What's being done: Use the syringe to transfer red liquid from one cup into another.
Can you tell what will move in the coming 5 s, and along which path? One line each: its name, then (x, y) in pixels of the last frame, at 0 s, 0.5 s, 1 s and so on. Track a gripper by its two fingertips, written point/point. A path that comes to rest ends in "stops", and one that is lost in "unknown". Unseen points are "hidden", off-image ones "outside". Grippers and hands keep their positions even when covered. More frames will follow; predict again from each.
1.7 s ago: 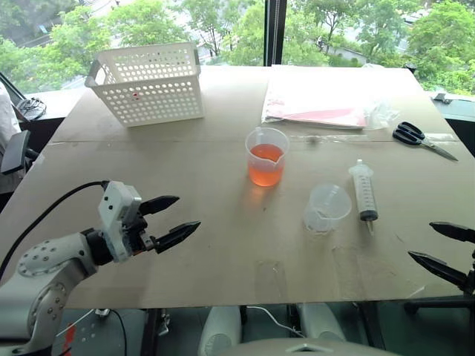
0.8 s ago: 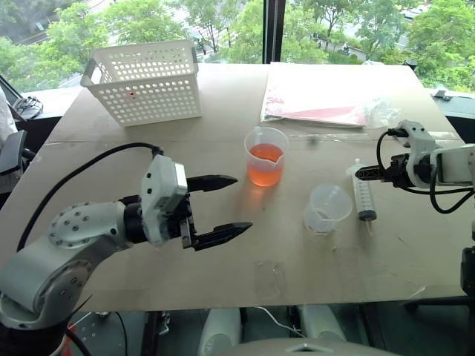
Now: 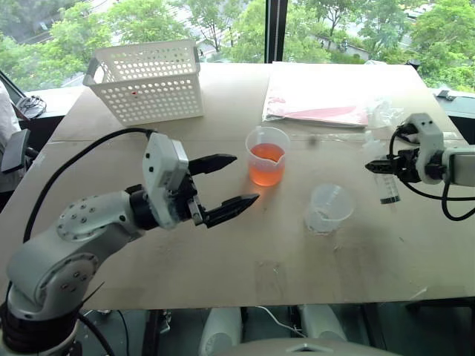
large clear plastic syringe: (381, 174) (310, 123) (264, 100) (259, 118) (258, 125) (260, 127) (262, 124) (259, 118) (257, 107) (277, 79) (325, 81)
left gripper: (237, 158)/(260, 195) (198, 101)/(226, 130) (185, 61)/(214, 88) (210, 45)/(234, 80) (239, 55)/(253, 85) (259, 70)/(264, 88) (263, 76)/(263, 84) (258, 63)/(261, 75) (234, 56)/(247, 76) (211, 69)/(231, 88) (226, 72)/(245, 90)
right gripper: (364, 166)/(370, 163) (293, 116)/(310, 108) (250, 92)/(272, 83) (246, 110)/(267, 102) (246, 118)/(266, 110) (247, 121)/(267, 112) (250, 122)/(269, 113) (247, 120)/(266, 110) (243, 110)/(264, 100) (262, 80)/(285, 73) (306, 82)/(331, 76)

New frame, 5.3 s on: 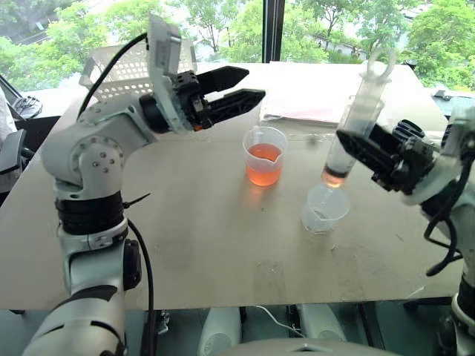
large clear plastic syringe: (358, 124) (348, 157) (343, 158) (342, 159) (339, 161) (333, 166) (333, 172) (344, 161) (353, 147) (341, 151) (300, 123)
left gripper: (249, 71)/(266, 93) (305, 68)/(317, 102) (324, 70)/(333, 102) (326, 76)/(333, 103) (340, 91)/(345, 111) (351, 111)/(352, 122) (354, 127)/(354, 133) (342, 125)/(344, 138) (331, 124)/(335, 145) (352, 132)/(358, 150) (306, 100)/(313, 110)
right gripper: (335, 131)/(364, 119) (330, 159)/(356, 147) (325, 161)/(351, 149) (324, 161)/(351, 150) (320, 163)/(348, 152) (315, 167)/(342, 155) (315, 170)/(342, 158) (326, 158)/(355, 146) (336, 146)/(366, 133) (327, 154)/(354, 136) (331, 162)/(360, 134)

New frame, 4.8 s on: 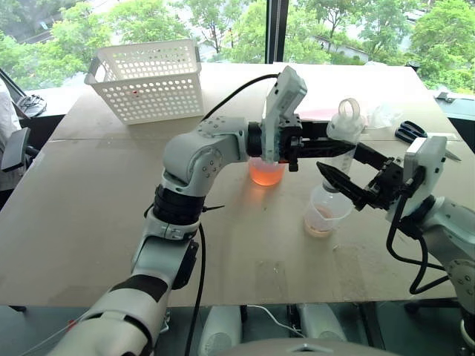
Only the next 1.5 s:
large clear plastic syringe: (340, 150) (241, 82) (198, 180) (189, 189)
left gripper: (350, 131)/(356, 146) (239, 53)/(247, 56) (200, 158)/(204, 162) (197, 152)/(183, 164)
right gripper: (316, 162)/(349, 140) (353, 163)/(377, 124) (361, 233)/(367, 177) (366, 241)/(372, 186)

